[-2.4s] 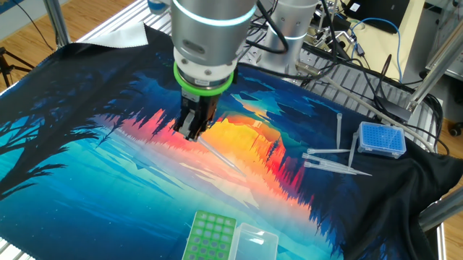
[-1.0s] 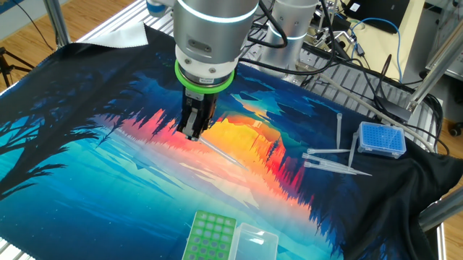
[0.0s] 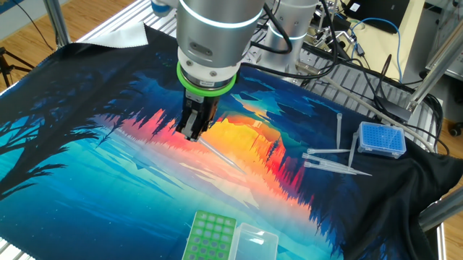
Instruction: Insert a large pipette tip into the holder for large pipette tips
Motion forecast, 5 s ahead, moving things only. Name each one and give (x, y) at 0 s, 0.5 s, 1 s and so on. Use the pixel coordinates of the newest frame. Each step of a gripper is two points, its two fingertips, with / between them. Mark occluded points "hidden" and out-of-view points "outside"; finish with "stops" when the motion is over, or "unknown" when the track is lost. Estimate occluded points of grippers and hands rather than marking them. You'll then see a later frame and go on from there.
large clear pipette tip: (221, 155) (218, 159) (215, 162) (204, 167) (193, 175) (187, 183) (184, 187) (188, 191) (194, 197) stops
gripper: (193, 137)/(195, 133) (190, 136)/(192, 132) (186, 140)/(188, 136) (175, 147)/(178, 143) (164, 155)/(167, 150) (157, 164)/(160, 159) (153, 166)/(156, 161) (156, 168)/(159, 163) stops

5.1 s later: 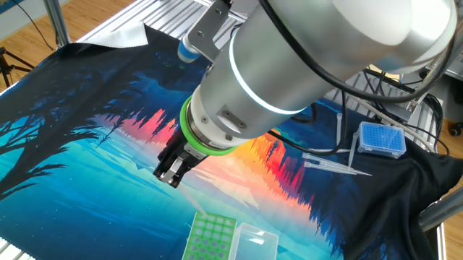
large clear pipette tip: (193, 201) (198, 202) (195, 202) (194, 202) (192, 203) (193, 206) (195, 207) (198, 207) (200, 207) (204, 206) (207, 206)
gripper: (160, 169)/(162, 165) (164, 170)/(166, 166) (166, 173)/(168, 168) (166, 171)/(169, 166) (166, 172)/(168, 168) (169, 175)/(171, 171) (172, 177)/(175, 173) (175, 176)/(177, 172) (180, 175)/(182, 171) (187, 175)/(189, 171) (192, 174)/(193, 170)

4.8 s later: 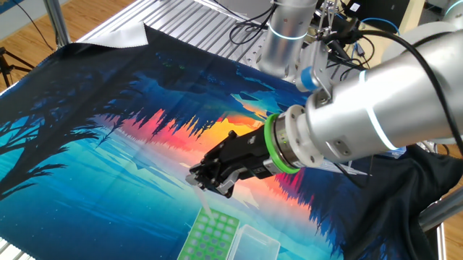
large clear pipette tip: (206, 206) (207, 205) (208, 205) (211, 210) (217, 222) stops
gripper: (191, 175)/(192, 171) (195, 173)/(196, 168) (195, 173)/(197, 169) (195, 173)/(197, 168) (195, 175)/(199, 166) (194, 173)/(198, 164) (196, 174)/(199, 164) (206, 167)/(207, 166) (213, 171)/(213, 171) (222, 157)/(222, 157) (221, 154)/(221, 154)

